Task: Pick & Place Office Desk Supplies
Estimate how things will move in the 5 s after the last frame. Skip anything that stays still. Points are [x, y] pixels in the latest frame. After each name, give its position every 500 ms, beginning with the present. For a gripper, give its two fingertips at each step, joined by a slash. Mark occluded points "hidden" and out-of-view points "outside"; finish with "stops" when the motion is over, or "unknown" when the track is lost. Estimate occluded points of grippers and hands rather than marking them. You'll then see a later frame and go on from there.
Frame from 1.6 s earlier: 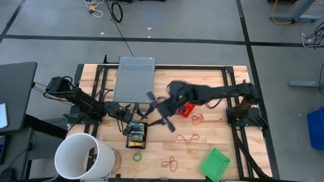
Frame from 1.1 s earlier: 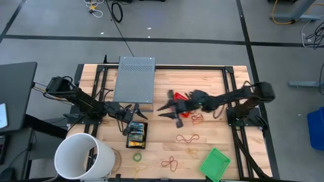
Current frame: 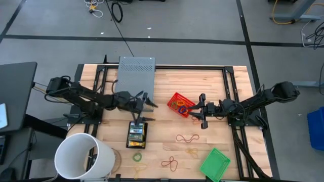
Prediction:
robot's left gripper: [159, 107]/[156, 119] [161, 96]/[159, 108] [158, 105]/[154, 116] [155, 116]/[150, 125] [149, 126]/[149, 126] [148, 129]/[148, 129] [145, 128]/[145, 128] [141, 130]/[141, 130] stops
robot's right gripper: [187, 112]/[187, 108] [186, 108]/[187, 105] [186, 105]/[187, 101] stops

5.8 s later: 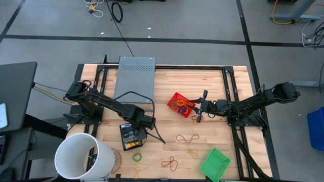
black tray of batteries: [132, 136] [131, 136] [131, 136] [131, 137] [132, 137] [138, 138] [142, 138] stops
robot's left gripper: [141, 135]/[141, 135] [141, 136]/[141, 136] [148, 133]/[148, 133] [137, 138]/[137, 138] [138, 138]/[138, 138] [151, 132]/[151, 132] [163, 130]/[163, 130] [178, 114]/[176, 118] [179, 93]/[178, 98] [160, 87]/[160, 92] [159, 89]/[159, 94]
robot's right gripper: [186, 104]/[187, 101] [186, 105]/[187, 101] [184, 110]/[185, 106] [184, 110]/[184, 106] [184, 109]/[184, 105] [184, 113]/[184, 109] [192, 119]/[193, 113] [196, 126]/[196, 120] [196, 127]/[196, 121] [197, 127]/[197, 121] [199, 126]/[199, 120]

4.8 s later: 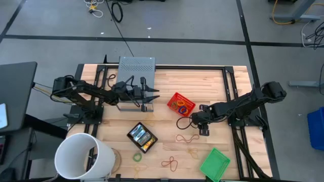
green plastic basket: [215, 165] [215, 165] [215, 165] [215, 165] [215, 165] [213, 163] [209, 161] stops
robot's right gripper: [198, 126]/[198, 120] [199, 125]/[199, 123] [201, 127]/[201, 127] [207, 147]/[207, 147] [210, 171]/[210, 171] [206, 167]/[206, 167] [204, 155]/[204, 155] [205, 159]/[205, 156] [201, 158]/[202, 152] [203, 146]/[205, 139] [184, 139]/[184, 132]

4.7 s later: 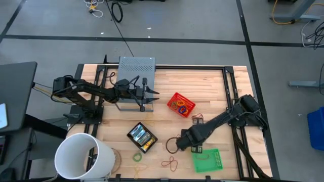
long red rubber band: [187, 139] [187, 139] [187, 139] hidden hidden hidden hidden hidden [204, 159] stops
robot's right gripper: [197, 139]/[198, 131] [183, 139]/[183, 132] [183, 139]/[182, 134] [183, 135]/[183, 135] [189, 131]/[189, 131] [195, 139]/[195, 139] [207, 154]/[207, 154] [209, 159]/[209, 158] [209, 150]/[210, 144] [194, 128]/[195, 121] [195, 122]/[195, 116]

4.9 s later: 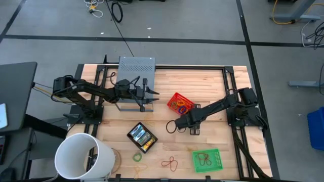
green plastic basket: [207, 160] [207, 160] [207, 160] [207, 160] [207, 160] [207, 160] [206, 161] [204, 163] [202, 165] [203, 165] [210, 163]
thin red rubber band: [202, 156] [202, 156] hidden hidden hidden hidden hidden hidden hidden [198, 161] hidden
long red rubber band: [204, 159] [204, 159] [204, 159] [204, 159] [204, 159] hidden hidden hidden hidden [199, 166] hidden
robot's right gripper: [194, 123]/[195, 116] [196, 124]/[195, 121] [197, 128]/[197, 128] [198, 144]/[198, 144] [205, 160]/[205, 160] [209, 160]/[210, 158] [215, 156]/[217, 151] [210, 156]/[210, 155] [217, 152]/[217, 152] [213, 159]/[213, 159] [211, 170]/[211, 170]

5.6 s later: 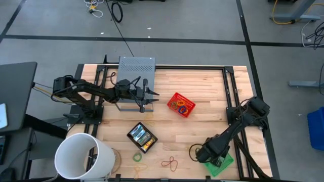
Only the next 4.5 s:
yellow rubber band: [192, 152] hidden hidden hidden hidden hidden hidden [216, 161] [215, 161] [213, 160]
robot's right gripper: [227, 153]/[227, 153] [200, 148]/[200, 147] [190, 151]/[191, 145] [191, 150]/[191, 144] [191, 151]/[191, 150] [189, 151]/[189, 151] [202, 157]/[202, 157] [213, 162]/[213, 162] [213, 164]/[215, 160] [203, 164]/[206, 157]

